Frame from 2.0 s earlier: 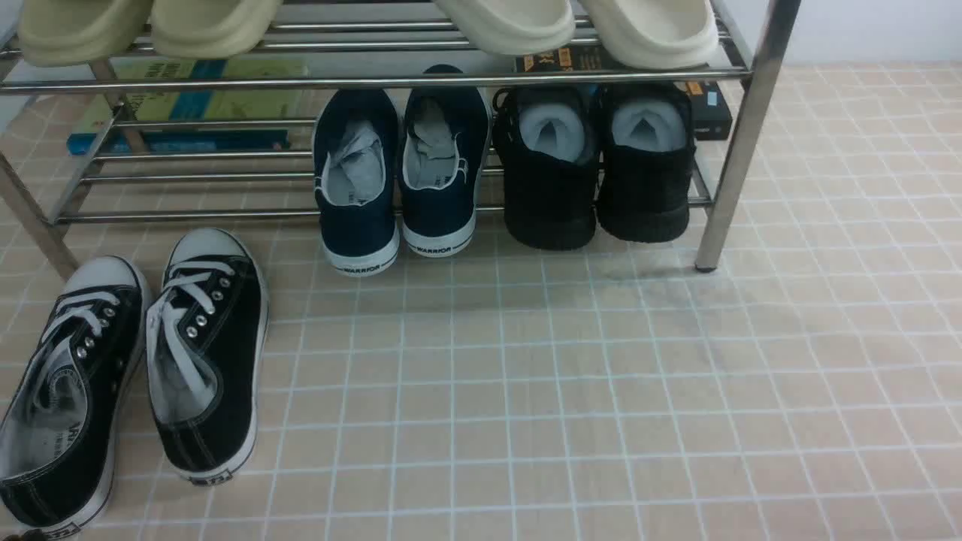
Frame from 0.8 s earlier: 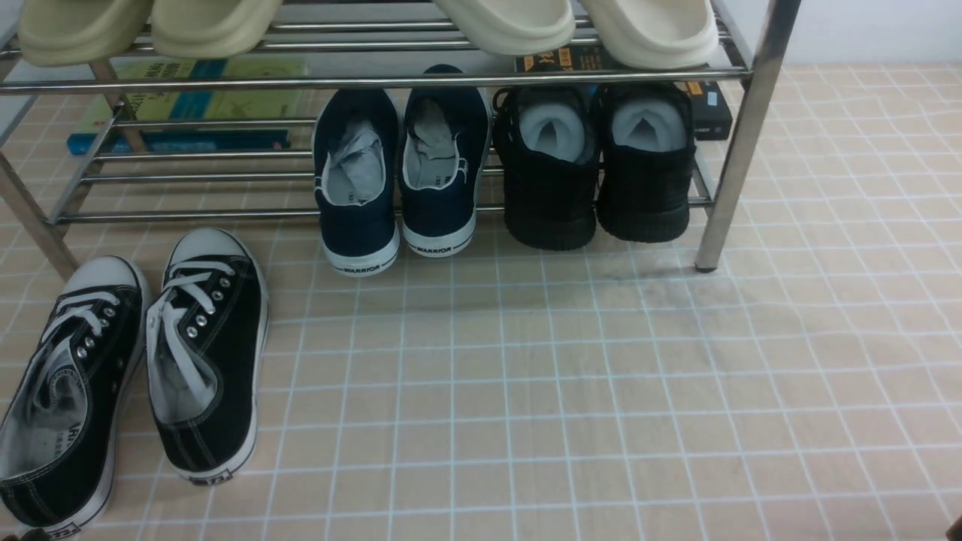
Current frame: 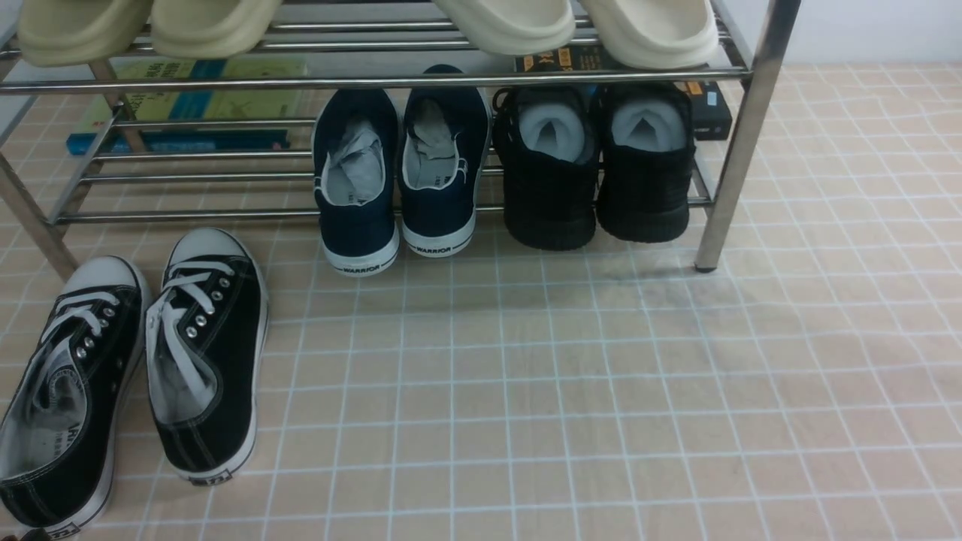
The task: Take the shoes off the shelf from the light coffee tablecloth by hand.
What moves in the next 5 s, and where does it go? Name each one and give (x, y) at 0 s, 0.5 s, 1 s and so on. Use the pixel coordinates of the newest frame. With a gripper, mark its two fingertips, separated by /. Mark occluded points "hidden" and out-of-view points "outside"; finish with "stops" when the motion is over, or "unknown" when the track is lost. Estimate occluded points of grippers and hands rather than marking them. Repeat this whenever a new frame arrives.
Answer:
black sneaker: (549, 162) (549, 162) (549, 162) (549, 162) (579, 189) (581, 232) (583, 274) (576, 275) (567, 264) (558, 254) (552, 283)
robot's right gripper: outside (703, 233)/(730, 230) (511, 158)/(549, 145) (506, 176)/(547, 160) (579, 179)/(582, 178) (621, 278)/(624, 277) (555, 274)/(558, 273) (553, 201)/(557, 199) (542, 277)/(546, 275) (545, 246)/(549, 243) (524, 346)/(529, 341)

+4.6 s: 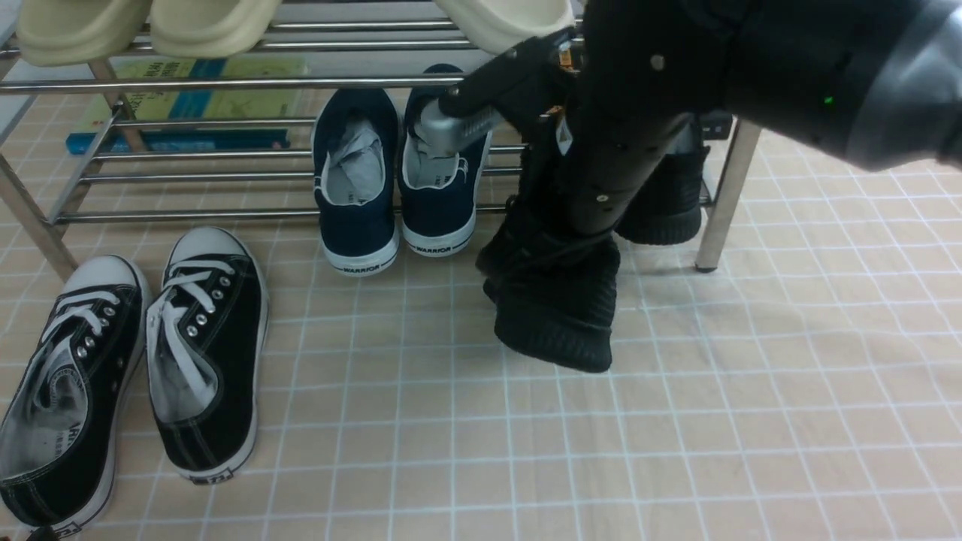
black sneaker: (556, 252) (551, 291) (547, 330) (543, 361) stops
black sneaker: (654, 161) (654, 161) (654, 161) (654, 161) (659, 171) (685, 230) (699, 296) (670, 301) (653, 310) stops
robot's right gripper: (540, 260)/(544, 257) (516, 358)/(528, 348) (564, 218)/(566, 217) (598, 167)/(645, 139) (603, 186)/(634, 163) (644, 189)/(645, 188) (690, 328)/(692, 327) (625, 295)/(628, 293) (617, 329)/(636, 319) (658, 301)/(690, 284) (851, 201)/(851, 201)

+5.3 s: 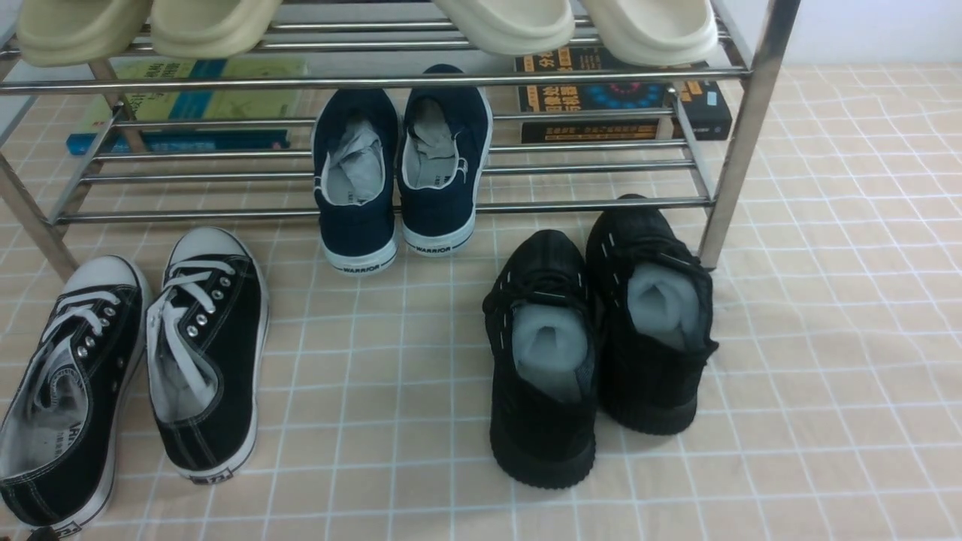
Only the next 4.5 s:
robot's right gripper: outside (881, 456)/(882, 455) (882, 486)/(884, 485) outside outside outside stops

